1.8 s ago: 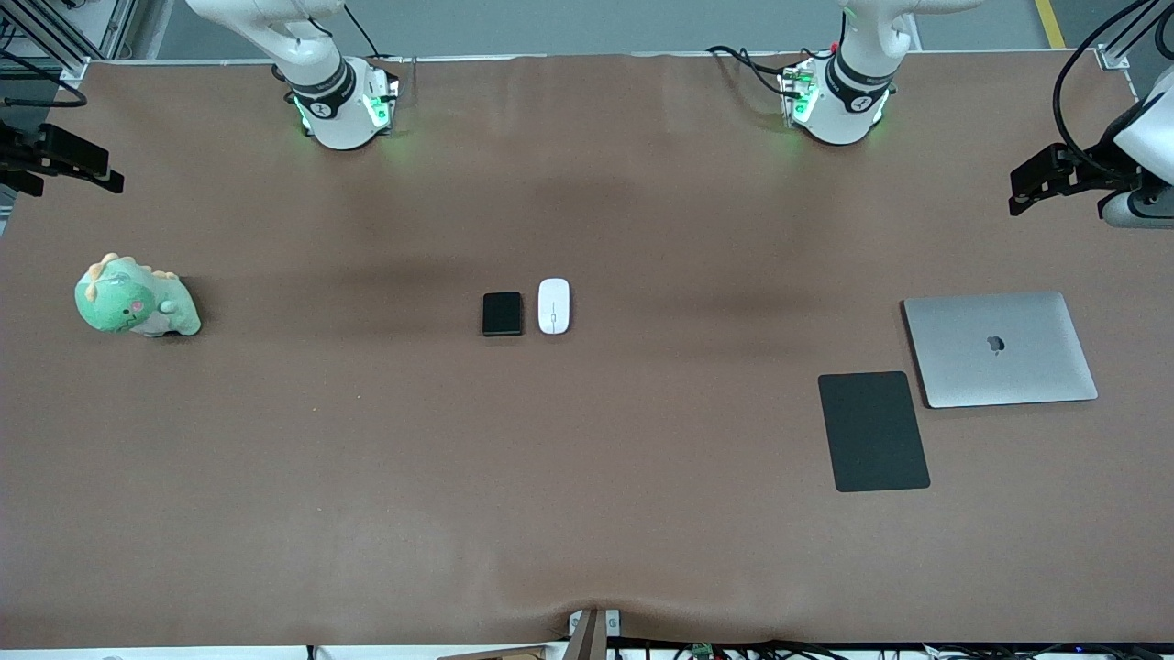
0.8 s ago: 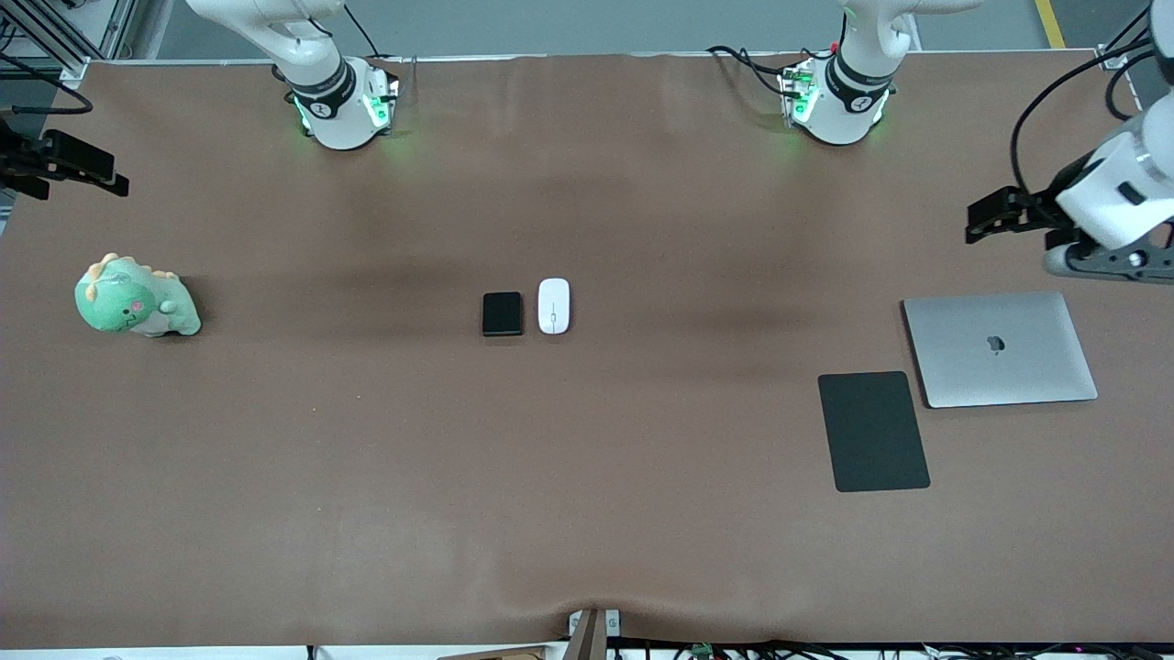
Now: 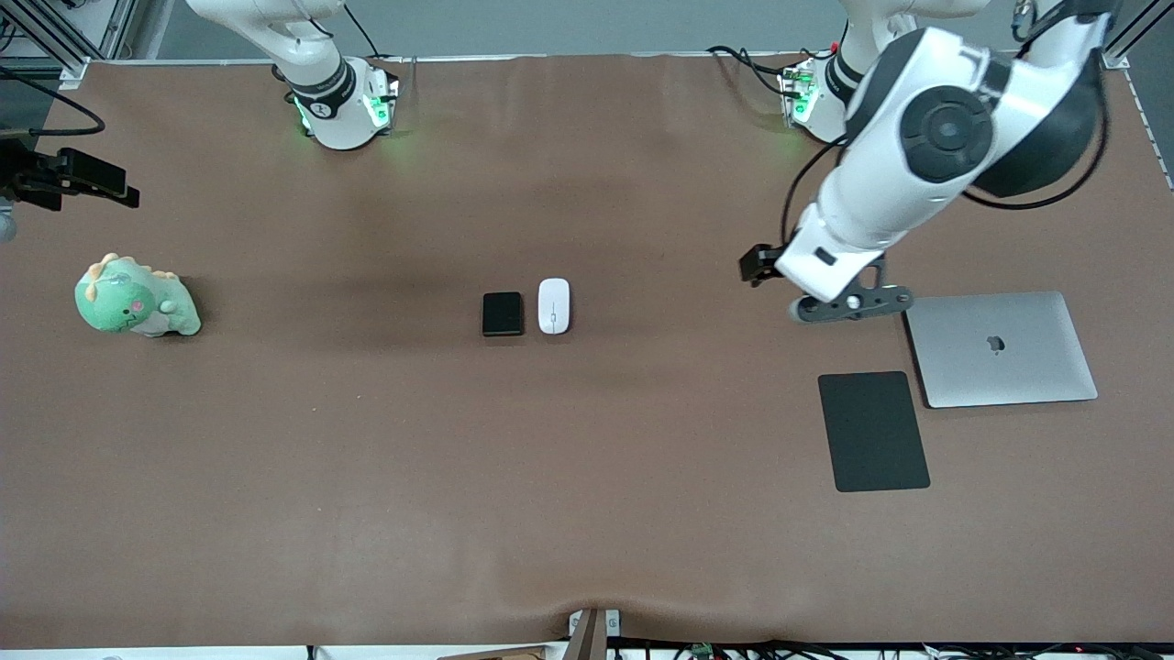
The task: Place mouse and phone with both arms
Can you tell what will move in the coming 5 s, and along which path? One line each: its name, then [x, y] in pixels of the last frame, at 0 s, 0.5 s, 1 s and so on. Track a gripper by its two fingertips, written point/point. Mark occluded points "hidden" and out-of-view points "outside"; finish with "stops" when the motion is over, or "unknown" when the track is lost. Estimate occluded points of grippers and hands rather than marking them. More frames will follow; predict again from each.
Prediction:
white computer mouse: [554, 304] [554, 304] [554, 304] [554, 304] [554, 304] [554, 304] [557, 311] [562, 325] [567, 338] [628, 368] [716, 405]
robot's left gripper: [755, 281]/[819, 274] [638, 278]/[696, 270] [557, 274]/[610, 267] [526, 302]/[576, 297] [527, 307]/[574, 303] [532, 311]/[577, 307] [532, 309]/[576, 305] [535, 309]/[563, 307] [539, 329]/[569, 327] [571, 374]/[604, 373] [674, 427]/[709, 429]
robot's right gripper: [64, 203]/[136, 200] [70, 209]/[141, 206] [71, 210]/[142, 207] [81, 219]/[150, 216] [102, 230]/[170, 226] [154, 251]/[218, 248] [213, 270]/[276, 271] [261, 284]/[321, 288] [308, 291]/[365, 297] [360, 303]/[414, 310] [400, 315]/[450, 322]

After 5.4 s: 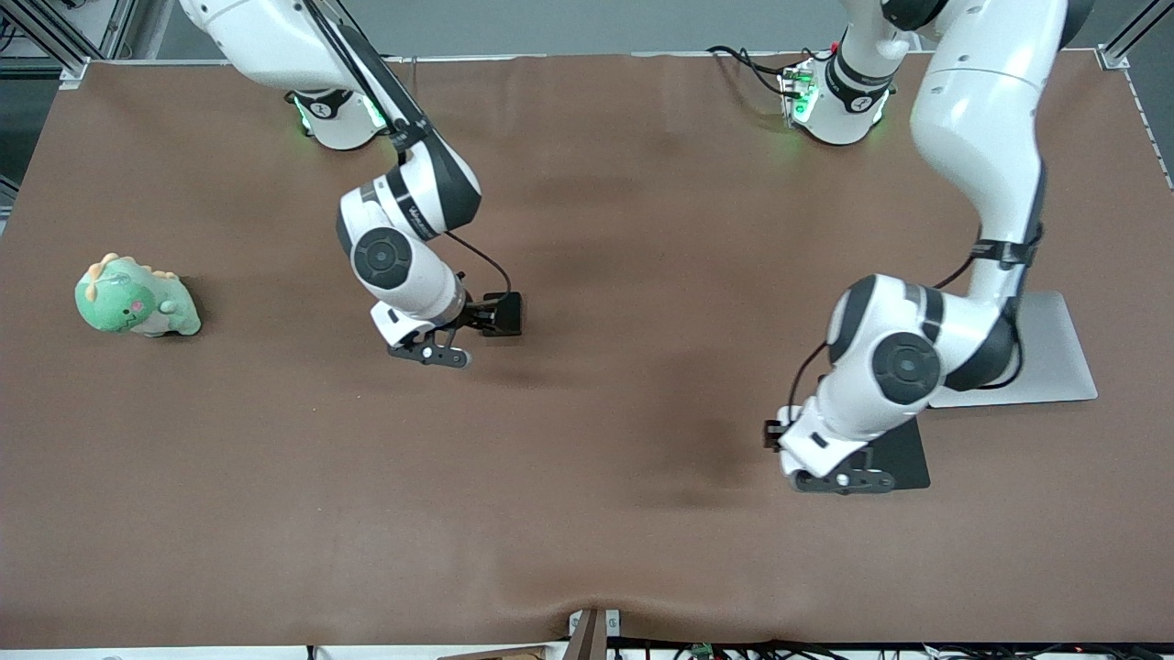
white computer mouse: [791, 436] [870, 415] [889, 415] [890, 422] [887, 430] [886, 437] stops
small black phone: [503, 313] [503, 313] [503, 313] [503, 313] [501, 315] [443, 332] [371, 338] [303, 329] [278, 321] stops
robot's left gripper: [779, 447]/[814, 448] [862, 420]/[897, 421] [865, 421]/[898, 421] [880, 429]/[911, 427] [872, 435]/[903, 435] [869, 446]/[903, 445] [864, 448]/[914, 447] [870, 437]/[922, 437] [899, 360]/[961, 361] [924, 263]/[993, 262] [970, 238]/[1047, 237]
robot's right gripper: [449, 321]/[497, 328] [461, 321]/[508, 326] [472, 317]/[517, 320] [482, 313]/[526, 315] [486, 313]/[523, 315] [431, 330]/[469, 335] [351, 334]/[389, 337] [290, 326]/[328, 325] [256, 317]/[293, 316] stops

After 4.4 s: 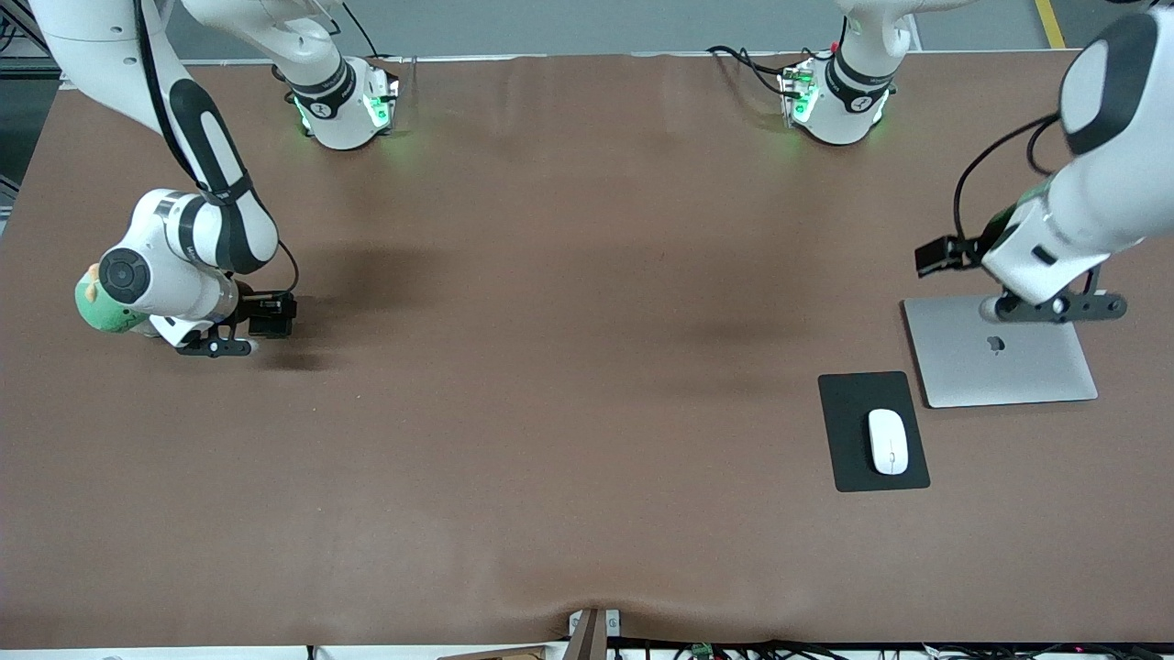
robot's left gripper: [921, 273]/[989, 272] [964, 240]/[1040, 238] [1014, 217]/[1099, 221] [988, 210]/[1071, 218] [989, 208]/[1072, 216] [989, 218]/[1072, 228] stops
robot's right gripper: [254, 312]/[291, 312] [260, 312]/[296, 313] [249, 318]/[294, 318] [188, 339]/[241, 336] [119, 340]/[184, 334] [64, 308]/[133, 304] [17, 257]/[92, 249] [21, 218]/[95, 219] [24, 190]/[98, 190] [30, 171]/[108, 172] [37, 171]/[115, 172]

